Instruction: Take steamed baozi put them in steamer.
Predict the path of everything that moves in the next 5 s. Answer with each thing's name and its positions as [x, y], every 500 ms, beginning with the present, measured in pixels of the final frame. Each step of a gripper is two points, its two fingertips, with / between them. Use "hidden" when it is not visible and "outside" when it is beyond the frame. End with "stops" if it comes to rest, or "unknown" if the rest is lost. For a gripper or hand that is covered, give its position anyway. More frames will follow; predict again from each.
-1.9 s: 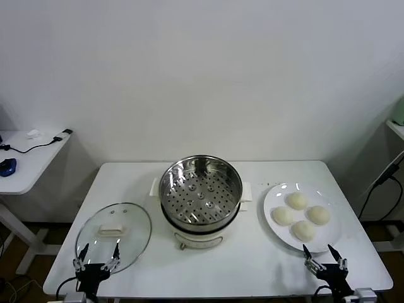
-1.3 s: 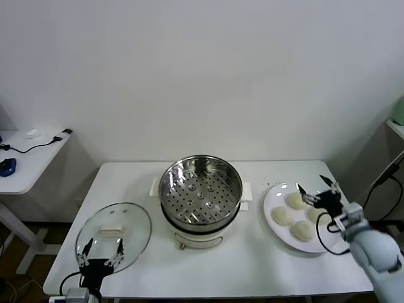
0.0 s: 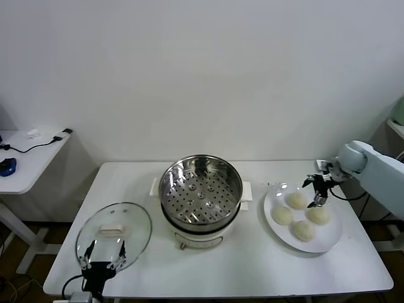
white steamed baozi: [297, 201] [297, 201] [296, 199] [264, 166] [239, 150] [225, 160] [210, 170] [201, 176] stops
robot's left gripper: [93, 241]/[122, 241] [96, 242]/[124, 242] [95, 241]/[124, 240] [99, 238]/[128, 239] [103, 236]/[132, 237] [101, 234]/[131, 236] [101, 234]/[130, 235] [101, 232]/[130, 234] stops
robot's right gripper: [304, 189]/[308, 209] [301, 192]/[305, 211] [300, 193]/[303, 207] [276, 151]/[282, 165] [211, 159]/[227, 170] [200, 168]/[216, 172] [196, 173]/[213, 177] [194, 166]/[216, 171] [252, 159]/[274, 173] [294, 194]/[306, 217] [293, 204]/[298, 226]

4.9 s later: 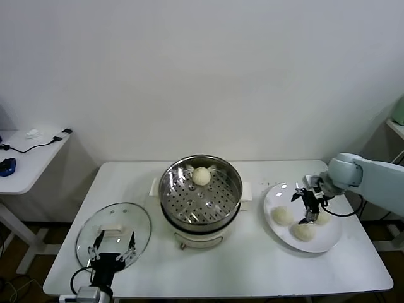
white steamed baozi: [282, 215] [282, 215] [281, 201] [268, 183] [216, 164] [186, 185] [181, 193] stops
robot's left gripper: [103, 231]/[132, 231] [102, 232]/[131, 233] [104, 231]/[133, 232] [107, 228]/[136, 229] [111, 227]/[140, 228] [109, 228]/[139, 229] [109, 228]/[139, 228] [109, 225]/[139, 226] [108, 225]/[137, 226] stops
robot's right gripper: [294, 203]/[300, 225] [285, 205]/[288, 226] [285, 208]/[287, 225] [270, 165]/[272, 182] [211, 160]/[213, 178] [187, 179]/[189, 197] [182, 183]/[183, 204] [208, 156]/[212, 178] [284, 180]/[292, 203] [307, 211]/[314, 234] [308, 219]/[312, 242]

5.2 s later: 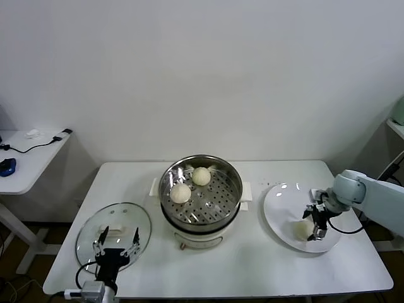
white steamed baozi: [304, 230] [302, 210] [271, 166] [218, 185] [198, 210] [196, 213] stops
white steamed baozi: hidden [319, 215] [319, 215] [319, 215] [319, 215] [319, 215] [319, 215] [319, 215] [319, 215] [319, 214] [310, 212]
robot's right gripper: [305, 220]/[310, 241] [304, 212]/[309, 231] [264, 158]/[276, 176] [207, 184]/[228, 193] [189, 211]/[212, 214] [185, 210]/[211, 213] [228, 162]/[252, 175] [308, 178]/[323, 199] [323, 201]/[331, 222] [321, 206]/[327, 226] [319, 203]/[323, 220]

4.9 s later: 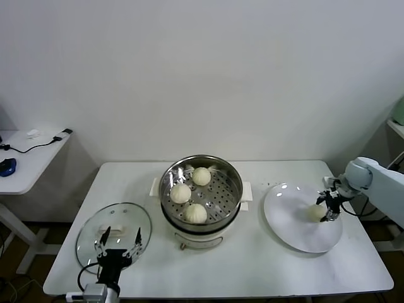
white steamed baozi: [318, 213] [282, 204] [247, 195] [218, 188] [219, 190] [219, 192] stops
robot's left gripper: [109, 227]/[138, 228] [110, 225]/[140, 226] [109, 225]/[139, 226] [110, 226]/[139, 228] [108, 225]/[137, 226] [107, 225]/[137, 226] [104, 224]/[134, 225] [98, 221]/[128, 222] [81, 217]/[112, 219] [84, 223]/[103, 232] [94, 225]/[105, 236]
robot's right gripper: [319, 206]/[324, 222] [297, 170]/[300, 187] [233, 162]/[236, 181] [223, 182]/[225, 200] [224, 183]/[226, 205] [215, 162]/[214, 184] [247, 104]/[232, 121] [302, 129]/[280, 137] [320, 209]/[296, 211] [324, 233]/[299, 232] [330, 238]/[304, 236]

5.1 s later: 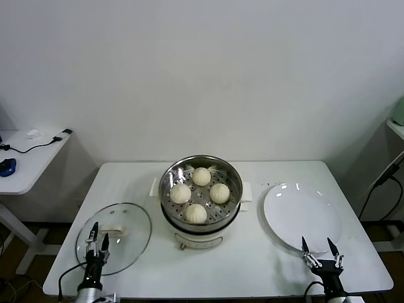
glass lid with white handle: [114, 239] [114, 239] [104, 226] [95, 214] [85, 201] [120, 182] [158, 181] [175, 184] [192, 187] [202, 190] [201, 191]
robot's left gripper: [95, 224]/[106, 234] [101, 217]/[108, 228] [103, 221]/[106, 225] [100, 219]/[101, 220] [71, 189]/[72, 190] [98, 162]/[100, 163] [140, 160]/[141, 162] [175, 160]/[175, 162] [191, 165]/[191, 167] [193, 168]/[193, 169] [193, 170]/[193, 171]
robot's right gripper: [331, 239]/[304, 237] [332, 242]/[306, 239] [332, 245]/[306, 242] [335, 244]/[308, 241] [338, 241]/[311, 238] [336, 237]/[309, 234] [330, 232]/[303, 230] [331, 231]/[304, 230] stops

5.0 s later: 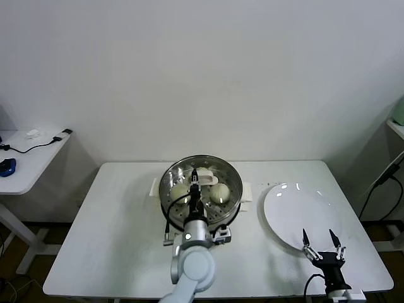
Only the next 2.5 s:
robot's left gripper: [193, 170]/[193, 171] [193, 168]/[194, 173] [192, 165]/[196, 181] [169, 160]/[190, 176] [116, 182]/[144, 187] [102, 215]/[128, 216]
robot's right gripper: [333, 230]/[306, 229] [332, 229]/[305, 228] [329, 228]/[302, 227] [327, 224]/[301, 223] [327, 223]/[301, 221] [327, 227]/[301, 225]

